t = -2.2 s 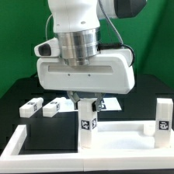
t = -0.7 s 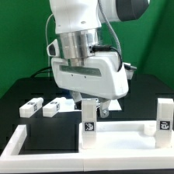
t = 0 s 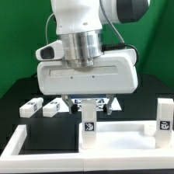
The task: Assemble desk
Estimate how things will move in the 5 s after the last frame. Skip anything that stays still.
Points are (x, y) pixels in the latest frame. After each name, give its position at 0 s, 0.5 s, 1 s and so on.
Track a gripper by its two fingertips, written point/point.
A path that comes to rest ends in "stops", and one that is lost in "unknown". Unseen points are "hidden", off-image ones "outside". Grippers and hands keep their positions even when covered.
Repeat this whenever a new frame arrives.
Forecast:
gripper: (76, 113)/(105, 113) (83, 112)/(94, 114) (88, 111)/(90, 115) (91, 110)/(90, 115) (86, 112)/(100, 118) (76, 113)/(103, 115) (83, 114)/(94, 115) (87, 112)/(92, 116) (92, 112)/(90, 117) (99, 106)/(95, 116) (120, 93)/(119, 102)

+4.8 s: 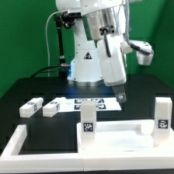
white desk leg: (88, 124) (88, 124) (88, 124) (88, 124) (88, 124) (88, 124) (88, 124) (87, 124) (88, 124) (90, 122) (102, 119)
white desk leg: (163, 121) (163, 121) (163, 121) (163, 121) (163, 121) (163, 121) (163, 122) (162, 123) (160, 120) (155, 113) (149, 106)
white desk top: (122, 139) (122, 139) (122, 139) (122, 139) (122, 139) (122, 139) (122, 140) (122, 141) (120, 139) (115, 136) (112, 132)
gripper: (118, 92)/(117, 102) (120, 93)/(120, 102) (114, 100)/(116, 111) (113, 106)/(115, 117) (112, 115)/(113, 122) (106, 121)/(108, 131) (107, 125)/(108, 128) (108, 126)/(108, 127) (107, 126)/(108, 127) (92, 124)/(93, 125) (89, 123)/(91, 124)

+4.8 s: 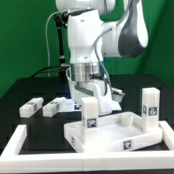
white desk leg: (90, 120) (120, 116) (134, 112) (136, 109) (141, 105) (140, 103) (142, 105) hidden hidden hidden hidden
white desk leg: (151, 110) (146, 102) (128, 95) hidden hidden (80, 101) (81, 103) (83, 105) (86, 108) (88, 109) (88, 109)
white desk top: (111, 133) (113, 129) (112, 128) (105, 128) (103, 129) (105, 132) (108, 134) (114, 136) (120, 139) (124, 140) (124, 140)
gripper: (90, 123)/(91, 123) (86, 124)/(87, 124) (83, 125)/(85, 125) (80, 132)/(83, 132) (97, 135)/(98, 134) (103, 136)/(103, 136) (117, 141)/(117, 141) (136, 144)/(136, 144) (139, 148)/(139, 147) (140, 151)/(136, 145) (141, 152)/(135, 144)

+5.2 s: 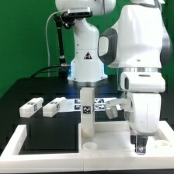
gripper: (140, 152)/(135, 144) (120, 116)/(118, 113) (111, 114)/(118, 111) (55, 89)/(76, 89) (52, 90)/(79, 90) (27, 92)/(55, 91) (32, 93)/(58, 92) (36, 100)/(58, 98) (33, 100)/(54, 97) (33, 102)/(53, 100) (40, 105)/(60, 105)

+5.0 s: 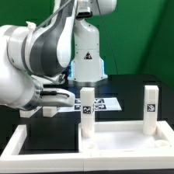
white desk leg: (54, 107) (54, 107) (54, 107) (54, 107) (56, 107) (57, 106) (56, 104) (55, 87) (45, 86) (37, 81) (49, 81)
gripper: (40, 105)/(60, 105) (40, 107)/(59, 107) (44, 109)/(63, 109) (44, 109)/(63, 109) (46, 109)/(60, 109) (49, 109)/(57, 109) (48, 107)/(56, 107) (44, 89)/(53, 88) (33, 77)/(43, 76) (26, 82)/(37, 81) (31, 64)/(44, 63)

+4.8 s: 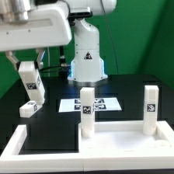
white desk leg: (32, 82) (74, 80) (100, 93) (144, 102) (157, 104) (160, 112) (163, 116) (164, 120) (165, 122) stops
gripper: (22, 72)/(34, 71) (69, 61)/(82, 60) (92, 74)/(106, 73) (145, 82)/(160, 81) (150, 83)/(164, 82) (154, 91)/(168, 90) (157, 95)/(171, 94) (159, 97)/(172, 96) (158, 102)/(171, 101) (154, 103)/outside (151, 103)/outside

